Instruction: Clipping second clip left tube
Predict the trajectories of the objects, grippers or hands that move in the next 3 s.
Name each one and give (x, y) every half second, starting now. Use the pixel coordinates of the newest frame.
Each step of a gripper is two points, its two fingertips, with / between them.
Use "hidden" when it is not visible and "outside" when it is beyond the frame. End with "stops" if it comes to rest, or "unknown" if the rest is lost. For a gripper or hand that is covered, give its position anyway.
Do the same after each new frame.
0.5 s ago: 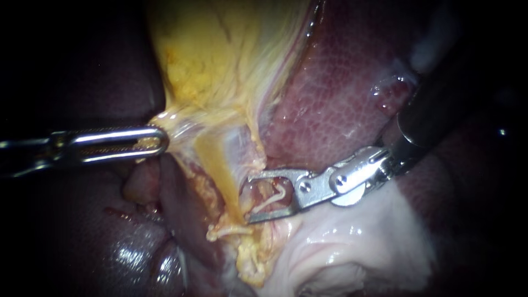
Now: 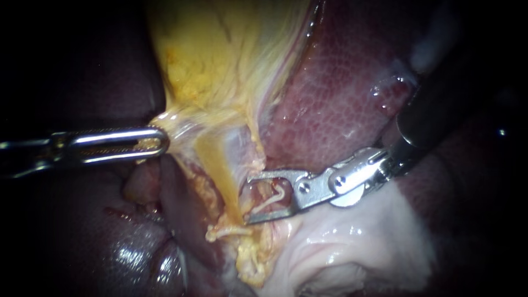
white surgical clip: (267, 196) (272, 202) (269, 211) (262, 224) (253, 234) (238, 238) (229, 241)
right gripper: (248, 177)/(246, 219) (250, 182)/(250, 228) (244, 191)/(249, 239) (233, 205)/(243, 252) (222, 218)/(236, 262) (209, 226)/(219, 262) (201, 231)/(210, 262)

